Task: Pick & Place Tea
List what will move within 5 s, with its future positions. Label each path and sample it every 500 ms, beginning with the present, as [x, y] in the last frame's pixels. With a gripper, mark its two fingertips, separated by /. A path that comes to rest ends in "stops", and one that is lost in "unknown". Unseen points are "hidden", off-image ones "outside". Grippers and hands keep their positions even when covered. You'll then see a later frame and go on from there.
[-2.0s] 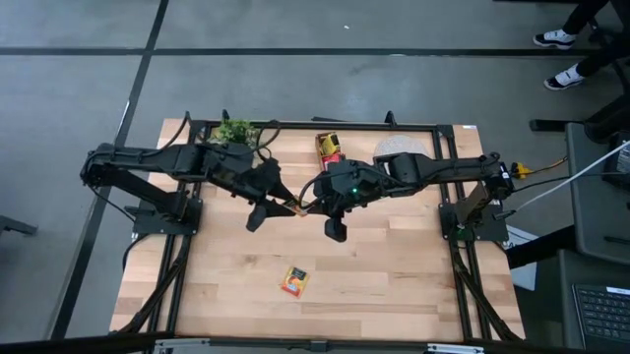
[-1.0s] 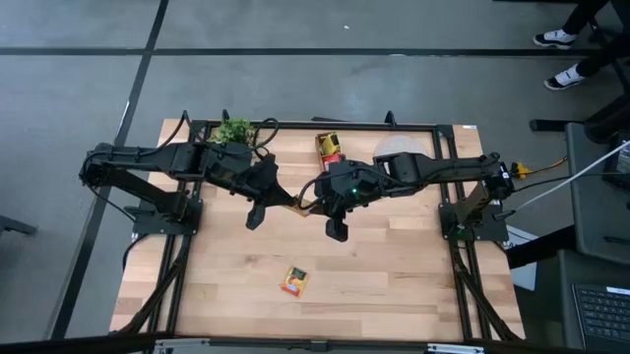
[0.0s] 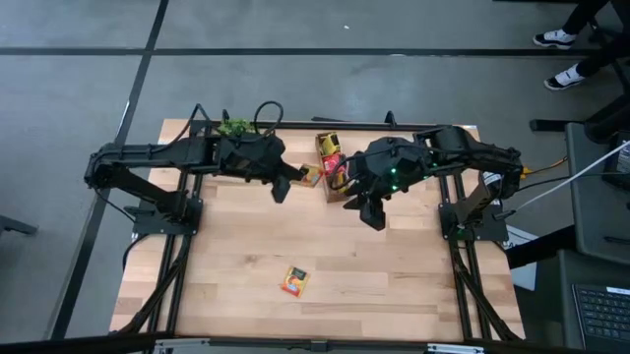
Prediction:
yellow tea bag packet: [310, 176] [321, 178] [332, 181] [337, 182] stops
robot's left gripper: [301, 174]/[301, 174] [322, 169]/[322, 169] [323, 168]/[323, 168] [328, 180]/[328, 179] [326, 177]/[326, 177] [328, 181]/[328, 181] [328, 181]/[328, 181] [327, 183]/[329, 182] [326, 181]/[331, 180] [324, 187]/[328, 188] [323, 222]/[327, 225]
robot's right gripper: [344, 208]/[346, 196] [362, 217]/[364, 205] [379, 217]/[379, 204] [385, 207]/[386, 193] stops

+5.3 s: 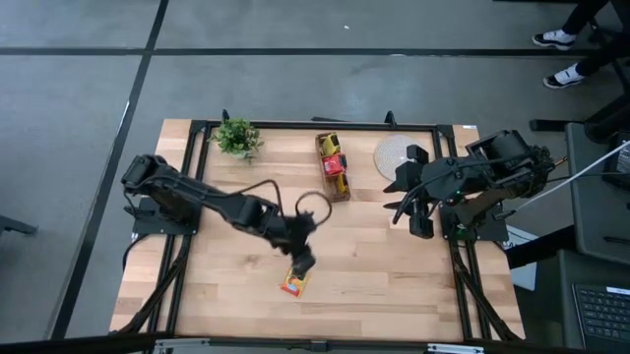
yellow tea bag packet: [294, 281] [294, 281] [294, 281] [294, 281] [294, 281] [294, 280] [294, 272] [314, 237] [326, 233] [326, 227] [327, 228]
robot's left gripper: [313, 249]/[315, 253] [287, 272]/[287, 285] [288, 269]/[287, 286] [290, 270]/[288, 286] [291, 263]/[290, 278] [293, 267]/[292, 276] [291, 268]/[291, 269] [305, 233]/[305, 233] [318, 226]/[318, 226] stops
robot's right gripper: [385, 208]/[385, 194] [379, 219]/[380, 206] [368, 244]/[372, 232] [359, 263]/[362, 251] [355, 265]/[358, 253] [355, 264]/[358, 253] [354, 261]/[357, 249] [350, 257]/[355, 246] [338, 244]/[343, 233] [333, 242]/[337, 230] [331, 235]/[335, 224]

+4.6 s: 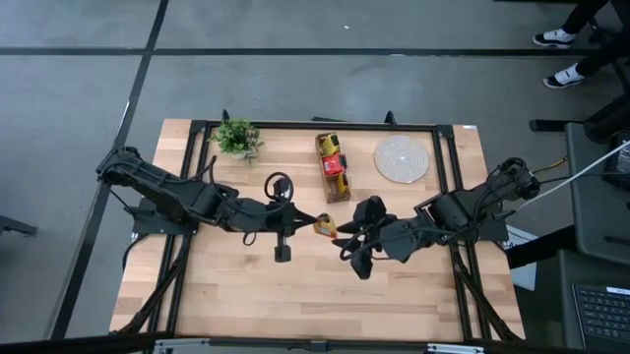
yellow tea bag packet: [326, 226] [327, 228] [328, 229] [328, 235] [328, 242] [329, 244] [332, 243] [335, 190] stops
robot's left gripper: [317, 220]/[317, 220] [319, 222]/[319, 222] [319, 224]/[319, 228] [312, 218]/[311, 230] [322, 229]/[318, 243] [319, 239]/[319, 239] [321, 232]/[321, 232] [326, 193]/[326, 193] [332, 176]/[332, 176] [329, 174]/[329, 174] [326, 174]/[326, 174]
robot's right gripper: [333, 242]/[337, 230] [330, 234]/[335, 224] [333, 233]/[333, 232] [338, 240]/[338, 240] [338, 246]/[338, 246] [338, 246]/[338, 246] [340, 246]/[340, 242] [362, 228]/[362, 223] [370, 222]/[370, 216] [371, 215]/[372, 210] [373, 209]/[374, 204]

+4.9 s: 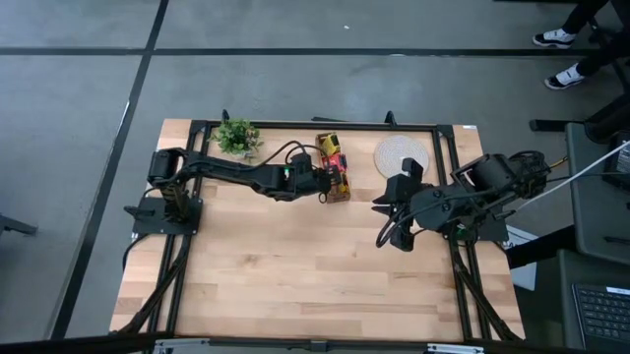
robot's left gripper: [326, 174]/[326, 174] [329, 181]/[329, 181] [332, 177]/[332, 177] [332, 178]/[332, 178] [332, 182]/[333, 182] [332, 181]/[332, 181] [332, 179]/[332, 179] [332, 180]/[334, 180] [334, 180]/[338, 179] [346, 182]/[349, 182] [356, 210]/[356, 210]

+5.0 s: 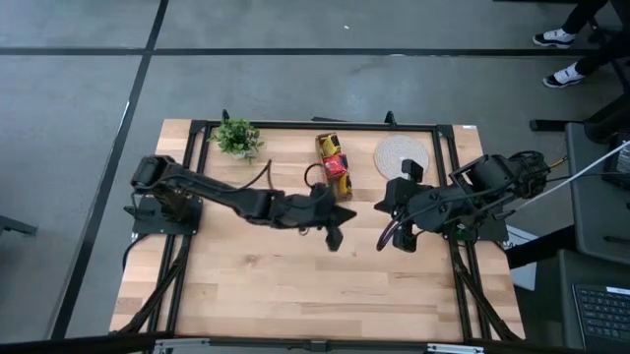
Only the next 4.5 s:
robot's left gripper: [356, 210]/[356, 210] [338, 218]/[338, 218] [327, 205]/[327, 206] [330, 189]/[330, 190] [313, 194]/[313, 194] [276, 184]/[276, 184] [262, 184]/[262, 185] [255, 183]/[255, 184] [248, 181]/[249, 181] [243, 180]/[243, 180]
robot's right gripper: [376, 209]/[376, 208] [364, 232]/[364, 232] [354, 223]/[354, 223] [362, 217]/[361, 214] [353, 205]/[353, 202] [345, 203]/[345, 201] [370, 201]/[370, 198] [384, 199]/[384, 197] [391, 200]/[391, 198] [392, 203]/[392, 201]

